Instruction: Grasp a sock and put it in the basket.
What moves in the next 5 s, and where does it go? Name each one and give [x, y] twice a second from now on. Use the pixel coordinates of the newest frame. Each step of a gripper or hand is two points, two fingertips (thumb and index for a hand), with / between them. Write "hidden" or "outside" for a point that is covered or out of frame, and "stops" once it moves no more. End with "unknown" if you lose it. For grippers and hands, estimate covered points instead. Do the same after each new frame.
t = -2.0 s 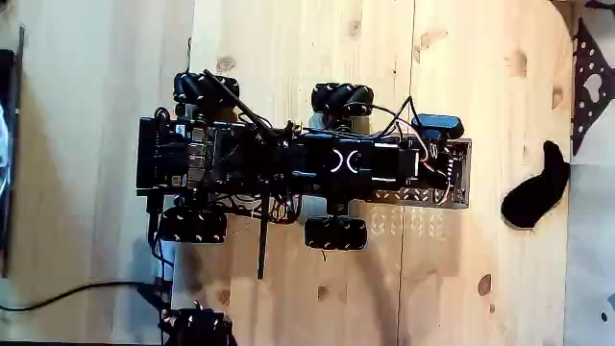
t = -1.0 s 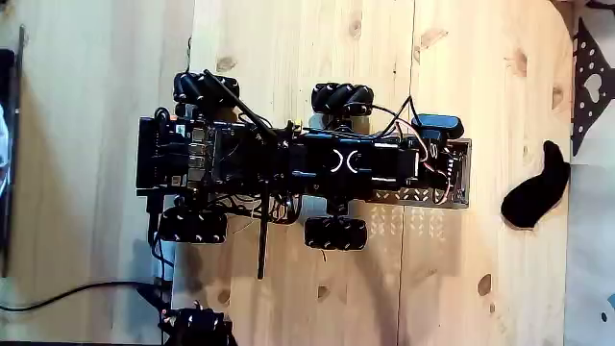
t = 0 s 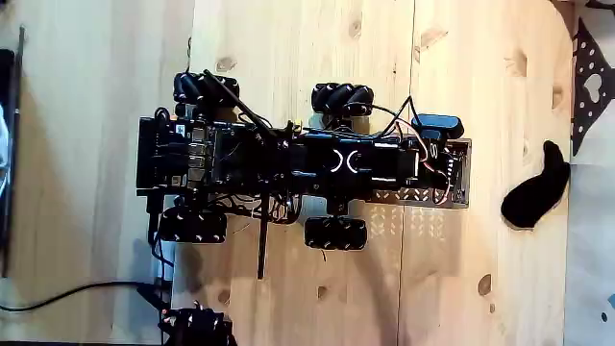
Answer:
human hand: outside outside outside outside outside outside outside outside outside [179, 344]/[231, 317] [180, 344]/[228, 334]
gripper: [445, 174]/[446, 174] [445, 174]/[446, 174] [445, 174]/[446, 174] [445, 174]/[446, 174] [445, 174]/[446, 174] [445, 174]/[446, 174] [445, 174]/[446, 174] [445, 174]/[446, 174] [445, 174]/[446, 174] [447, 182]/[448, 182] [505, 170]/[505, 170]

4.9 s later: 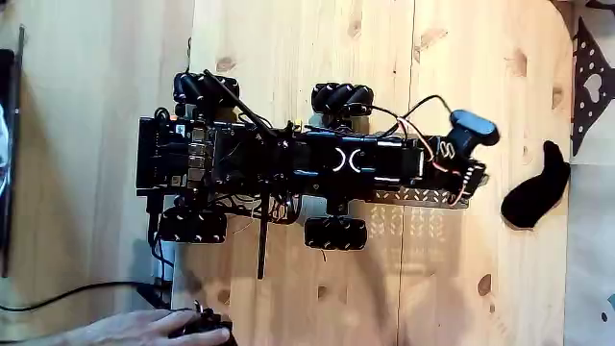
gripper: [492, 174]/[493, 174] [572, 160]/[573, 160] [611, 148]/[611, 148] [603, 156]/[608, 156] [578, 152]/[613, 152] [569, 157]/[601, 156] [558, 157]/[588, 154] [568, 156]/[596, 154] [553, 173]/[579, 177] [532, 173]/[557, 175] [555, 150]/[577, 149]

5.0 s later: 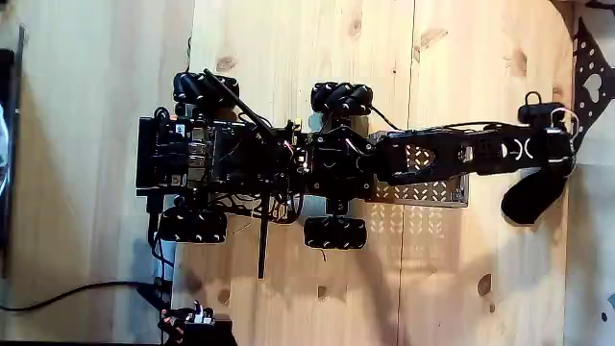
black sock: [537, 187] [535, 185] [526, 193] hidden hidden [561, 158] [530, 164] [490, 172] [451, 180] [441, 176] [432, 175]
gripper: [555, 150]/[577, 149] [548, 152]/[569, 152] [547, 160]/[547, 160] [595, 147]/[595, 147] outside [583, 154]/[583, 154] [511, 164]/[511, 164] [490, 169]/[490, 169] [485, 176]/[485, 176] [472, 165]/[473, 165] [457, 173]/[467, 171]

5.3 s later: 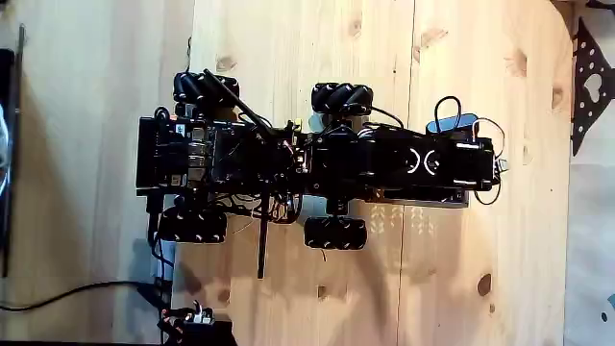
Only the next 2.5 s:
gripper: [463, 175]/[504, 167] [526, 128]/[527, 127] [507, 146]/[507, 146] [474, 167]/[475, 167] [444, 176]/[445, 176] [445, 172]/[445, 172]

